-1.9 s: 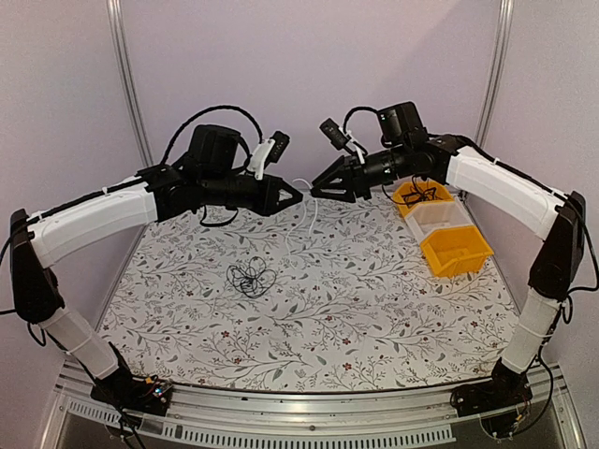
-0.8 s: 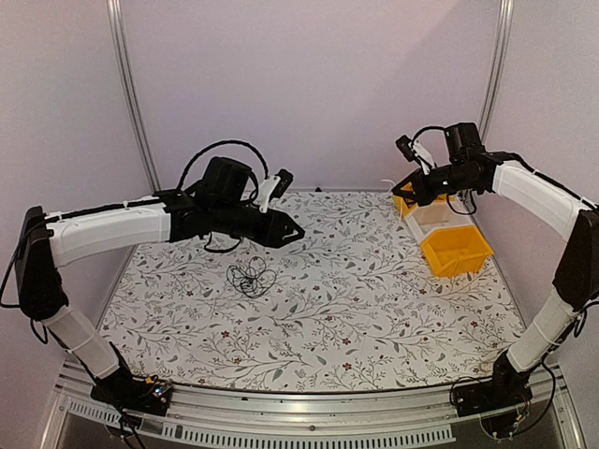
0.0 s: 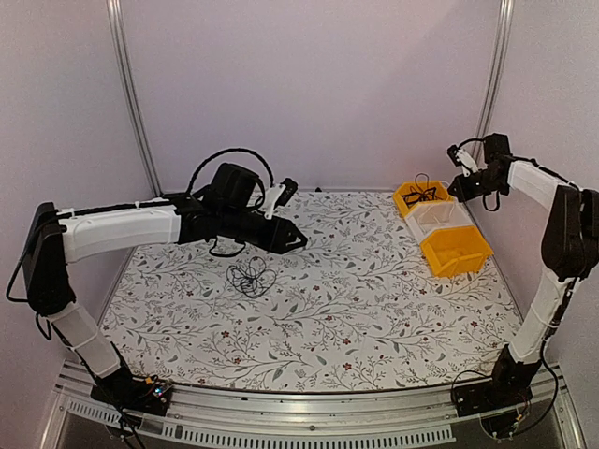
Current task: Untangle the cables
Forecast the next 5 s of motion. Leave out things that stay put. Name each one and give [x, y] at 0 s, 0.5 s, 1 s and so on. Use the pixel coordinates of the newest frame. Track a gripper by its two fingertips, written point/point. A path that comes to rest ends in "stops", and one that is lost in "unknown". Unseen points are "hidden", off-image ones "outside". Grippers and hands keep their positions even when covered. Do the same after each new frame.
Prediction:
white cable: [441, 207] [441, 210] [449, 209] [440, 218] [436, 223] stops
white cable: [223, 290] [223, 290] [223, 290] [223, 290] [223, 290] [223, 290] [223, 290] [223, 290] [225, 288] [252, 220] [290, 192]
tangled dark cable: [251, 278] [251, 278] [251, 278] [251, 278] [251, 278] [251, 278] [251, 278] [251, 278] [251, 278] [254, 268] [262, 268]
robot's left gripper: [296, 239]/[306, 243] [294, 241]/[305, 244] [293, 245]/[303, 248] [292, 246]/[303, 249] [286, 247]/[298, 250] [234, 258]/[248, 257] [213, 284]/[219, 282] [190, 315]/[201, 311] [202, 303]/[202, 303] [230, 180]/[230, 180] [267, 166]/[267, 166]
robot's right gripper: [450, 191]/[450, 191] [453, 196]/[453, 196] [464, 188]/[465, 188] [442, 204]/[442, 204] [439, 220]/[443, 220] [450, 184]/[461, 181] [356, 225]/[360, 216] [339, 243]/[342, 234] [338, 244]/[341, 235] [322, 191]/[325, 180] [299, 175]/[301, 158]

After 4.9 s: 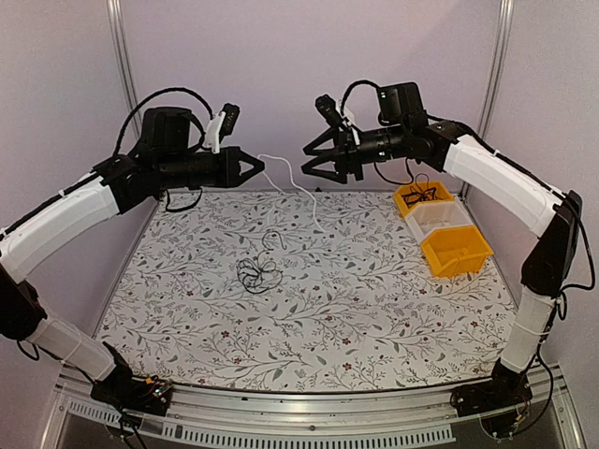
white cable: [287, 192] [308, 190] [313, 178] [345, 153] [409, 165] [432, 193] [435, 199] [435, 199] [432, 210] [431, 218] [432, 218]
tangled dark cable: [259, 268] [278, 274] [278, 283] stops
robot's left gripper: [263, 166]/[263, 166] [280, 166]/[280, 166] [291, 215]/[302, 217] [294, 266]/[302, 268] [294, 256]/[302, 257] [284, 244]/[294, 244] [276, 248]/[286, 249] [273, 256]/[284, 256] [273, 257]/[283, 257] [273, 256]/[284, 256] [280, 255]/[291, 256]
robot's right gripper: [303, 170]/[305, 153] [296, 174]/[299, 163] [303, 156]/[303, 156] [332, 129]/[332, 129] [414, 137]/[415, 136] [439, 176]/[440, 176] [438, 186]/[438, 185] [437, 176]/[437, 175] [432, 198]/[432, 197] [434, 213]/[434, 213] [440, 225]/[442, 216]

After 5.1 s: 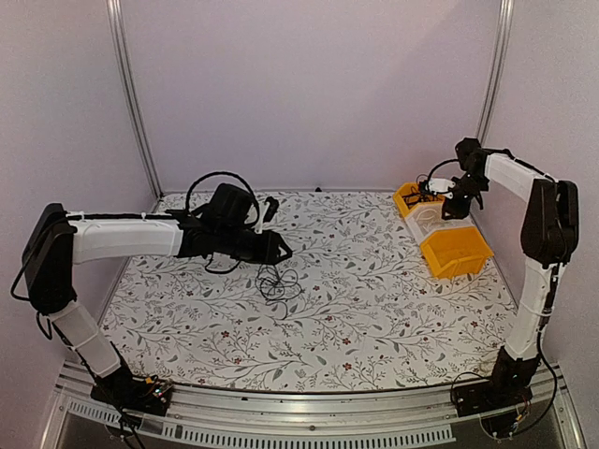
white cable: [256, 285] [256, 285] [256, 285] [256, 285] [257, 283] [263, 267] [287, 197] [277, 175] [273, 173] [281, 178] [280, 178]
robot's left gripper: [280, 254]/[291, 254] [245, 268]/[256, 266] [227, 281]/[237, 279] [224, 284]/[232, 284] [231, 283]/[238, 285] [233, 276]/[233, 276] [253, 168]/[253, 168] [258, 143]/[258, 143] [255, 140]/[255, 140] [257, 150]/[257, 150] [258, 149]/[258, 149]
robot's right gripper: [444, 218]/[447, 207] [389, 215]/[392, 201] [328, 253]/[329, 243] [329, 261]/[331, 251] [329, 260]/[331, 250] [327, 253]/[329, 243] [292, 179]/[297, 162] [267, 200]/[271, 189] [278, 221]/[278, 221] [296, 209]/[298, 192] [285, 207]/[288, 198]

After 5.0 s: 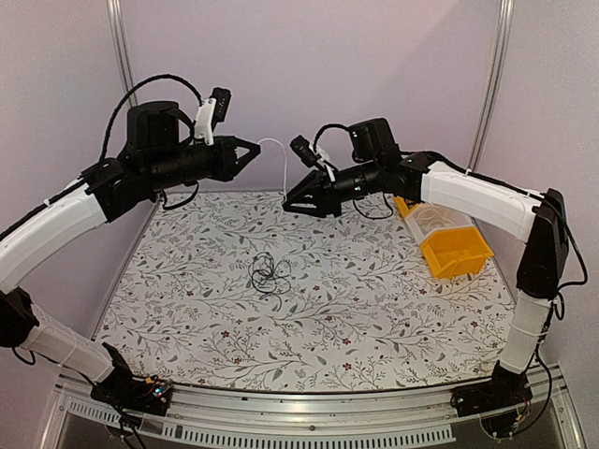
white cable: [280, 178] [303, 175] [372, 159] [424, 160] [436, 167] [430, 199] [427, 207] [429, 210] [432, 210] [441, 198] [433, 203]
robot's left gripper: [259, 150]/[259, 150] [253, 162]/[265, 162] [263, 189]/[277, 190] [269, 193]/[283, 194] [269, 194]/[282, 194] [268, 200]/[281, 201] [262, 208]/[275, 208] [260, 212]/[273, 211] stops
robot's right gripper: [285, 207]/[287, 200] [299, 194]/[299, 194] [372, 170]/[372, 170] [424, 152]/[425, 152] [431, 167]/[431, 167] [429, 201]/[429, 201] [429, 217]/[429, 217] [433, 220]/[433, 220] [444, 206]/[444, 206] [445, 181]/[445, 181] [440, 206]/[440, 206]

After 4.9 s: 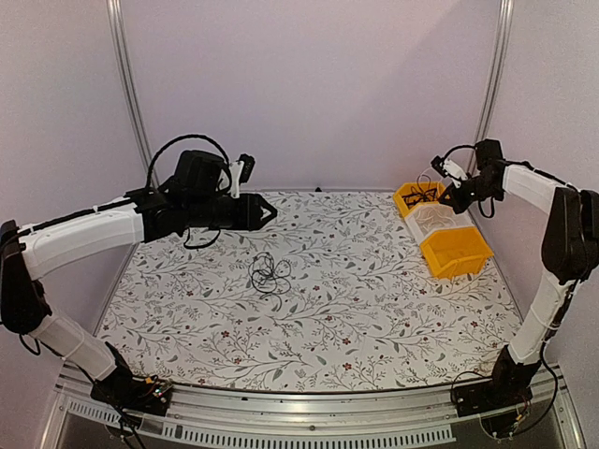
white cable: [433, 202] [428, 210] [428, 209] [428, 210] [430, 203] [430, 205] [430, 211] [431, 214] stops
robot's left gripper: [263, 214]/[276, 214] [263, 214]/[276, 214] [263, 215]/[276, 214] [263, 216]/[276, 215] [263, 217]/[276, 216] [266, 221]/[279, 221] [266, 222]/[279, 222] [266, 223]/[279, 223] [265, 227]/[278, 227] [264, 228]/[277, 228] [257, 237]/[271, 236]
robot's right gripper: [441, 200]/[441, 200] [438, 224]/[438, 224] [438, 221]/[438, 221] [440, 224]/[440, 224] [446, 205]/[446, 205] [447, 209]/[447, 209] [446, 221]/[446, 221] [447, 224]/[447, 224] [452, 225]/[452, 224] [458, 208]/[462, 198] [458, 173]/[463, 165]

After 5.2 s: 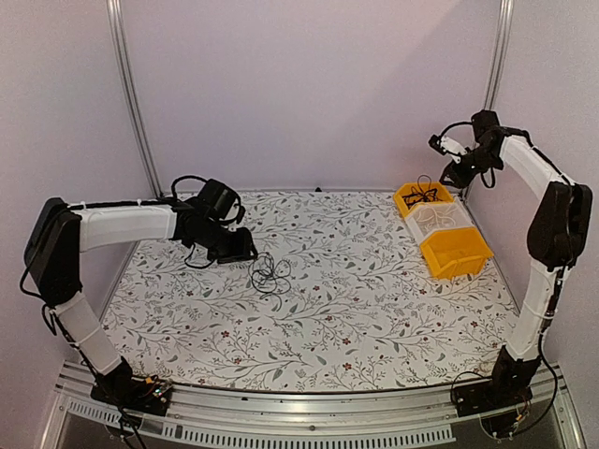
robot's left gripper: [243, 258]/[257, 256] [244, 277]/[251, 276] [245, 267]/[255, 266] [254, 258]/[262, 258] [262, 259]/[262, 259] [253, 231]/[257, 231] [231, 246]/[241, 243] [217, 249]/[227, 245] [214, 253]/[225, 250] stops
robot's right gripper: [438, 182]/[444, 176] [371, 235]/[374, 227] [369, 236]/[371, 227] [369, 236]/[371, 227] [369, 236]/[371, 227] [340, 226]/[342, 219] [291, 236]/[294, 231] [282, 246]/[285, 242] [280, 251]/[282, 248] [280, 250]/[282, 248] [281, 253]/[281, 253]

